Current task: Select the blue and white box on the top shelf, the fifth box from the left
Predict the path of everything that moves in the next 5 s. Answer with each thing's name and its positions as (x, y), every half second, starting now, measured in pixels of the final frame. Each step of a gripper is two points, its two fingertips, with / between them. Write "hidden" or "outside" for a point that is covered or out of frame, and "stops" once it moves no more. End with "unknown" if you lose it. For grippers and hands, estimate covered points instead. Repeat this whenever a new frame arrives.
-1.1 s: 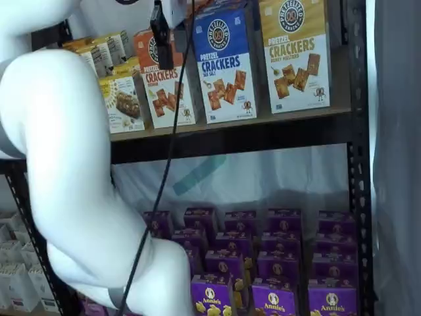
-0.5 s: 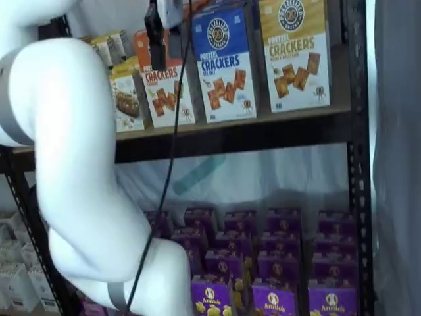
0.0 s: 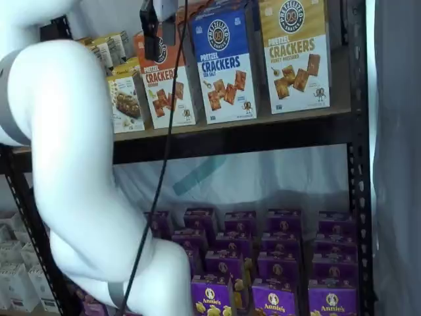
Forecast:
robot gripper: (152, 60)/(169, 45) (156, 42)/(172, 20) (169, 30)/(184, 6) (184, 28)/(197, 4) (194, 31)/(206, 7) (201, 34)/(212, 11) (204, 34)/(215, 12) (208, 36)/(218, 16) (209, 42)/(219, 22) (209, 45)/(218, 27) (210, 44)/(217, 29)

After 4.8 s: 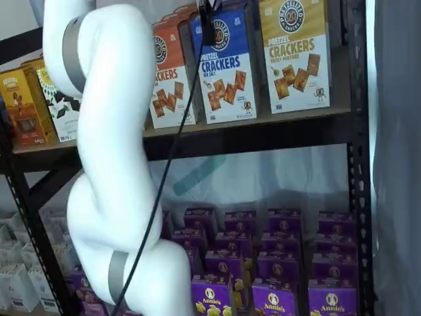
blue and white pretzel crackers box: (225, 65) (225, 65) (225, 65) (225, 66) (225, 66) (224, 66) (223, 66) (219, 66) (210, 70) (204, 82) (203, 99)
robot gripper: (209, 45)/(218, 28) (211, 43)/(216, 32) (211, 43)/(216, 33) (211, 43)/(216, 33) (210, 43)/(216, 33) (209, 42)/(214, 32) (207, 41)/(213, 31) (202, 41)/(209, 30) (192, 43)/(200, 33) (184, 55)/(193, 43) (181, 71)/(191, 59)

